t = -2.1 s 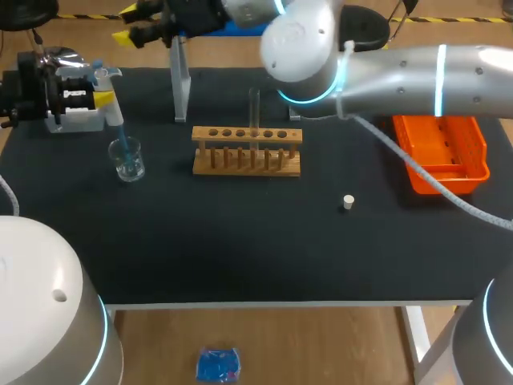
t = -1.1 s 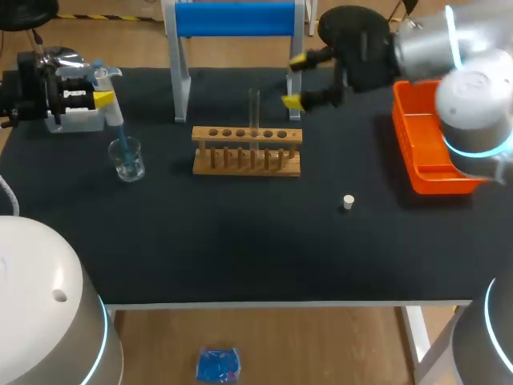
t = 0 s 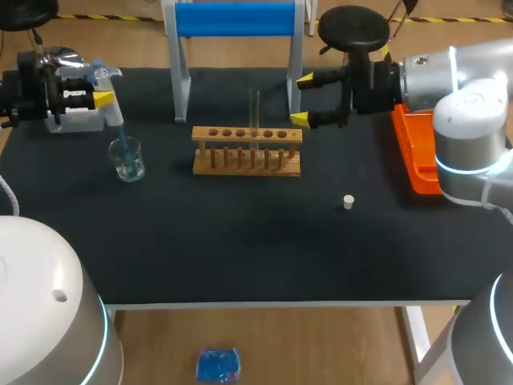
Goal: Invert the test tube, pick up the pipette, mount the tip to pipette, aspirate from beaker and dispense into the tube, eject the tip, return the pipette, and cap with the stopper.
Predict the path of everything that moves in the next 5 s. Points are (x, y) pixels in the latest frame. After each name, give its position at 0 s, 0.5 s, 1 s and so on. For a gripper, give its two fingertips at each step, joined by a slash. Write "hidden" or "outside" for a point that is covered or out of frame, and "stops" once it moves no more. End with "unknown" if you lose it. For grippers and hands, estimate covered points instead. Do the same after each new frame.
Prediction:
white pipette with blue tip: (110, 106) (107, 103) (102, 82) (103, 75) (104, 67) (121, 49) (182, 9) (224, 6) (266, 3) stops
robot's left gripper: (111, 85)/(113, 93) (109, 81)/(110, 89) (104, 58)/(106, 66) (106, 42)/(108, 51) (106, 43)/(108, 52) (120, 18)/(121, 27) outside outside outside outside outside

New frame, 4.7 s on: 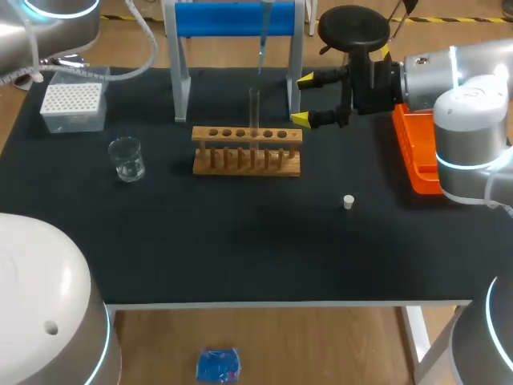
white pipette with blue tip: (266, 3) (262, 5) (258, 8) (258, 10) (255, 12) (251, 13) (253, 10) (253, 10) (251, 12) (249, 14) (248, 9)

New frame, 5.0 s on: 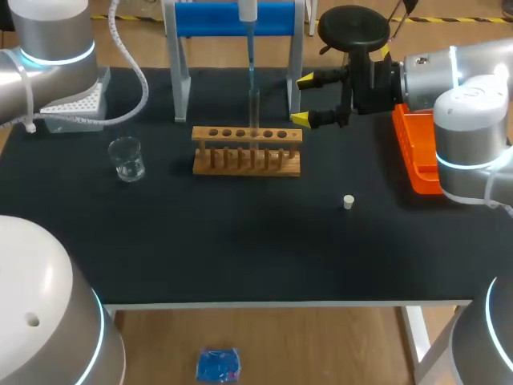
white pipette with blue tip: (248, 9) (252, 13) (249, 14) (250, 13) (251, 14) (251, 16) (253, 19) (253, 23) (252, 27) (252, 31) (252, 33)
robot's left gripper: outside outside outside outside outside outside outside outside outside/(260, 3) (257, 1)/(259, 7) (258, 3)/(260, 10)

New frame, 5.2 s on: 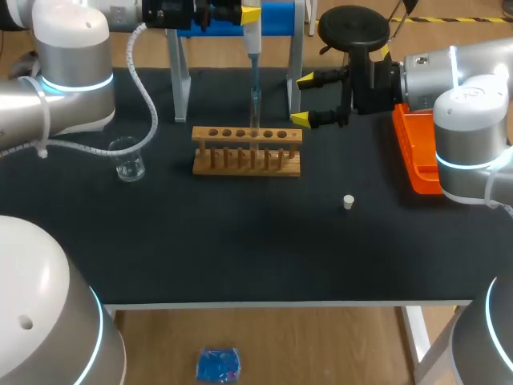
robot's right gripper: (289, 118)/(294, 87) (289, 118)/(294, 87) (289, 118)/(294, 87) (289, 118)/(294, 87) (289, 118)/(294, 87) (309, 73)/(317, 39) outside outside outside outside outside

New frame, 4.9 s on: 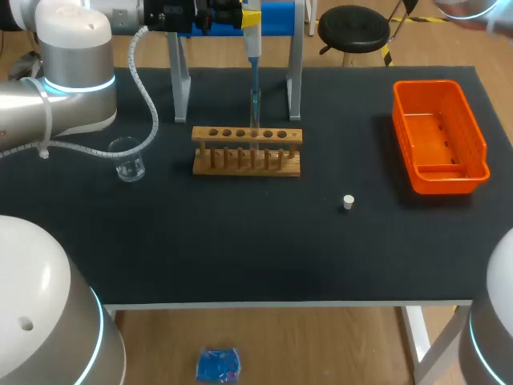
robot's right gripper: outside outside outside outside outside outside outside outside outside (338, 56)/(346, 24) (314, 101)/(320, 72)

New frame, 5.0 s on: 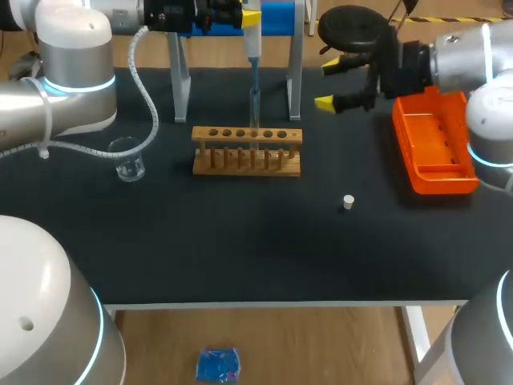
white pipette with blue tip: (253, 36) (253, 36) (253, 36) (254, 35) (254, 32) (255, 28) (255, 24) (256, 17) (254, 12) (246, 9) (215, 53)
robot's left gripper: (259, 8)/(260, 14) (259, 8)/(261, 14) (259, 8)/(260, 14) (259, 8)/(260, 14) (261, 4)/(263, 11) outside/(265, 6) outside outside outside outside (218, 19)/(219, 28)
robot's right gripper: (314, 101)/(320, 72) (300, 107)/(305, 79) stops

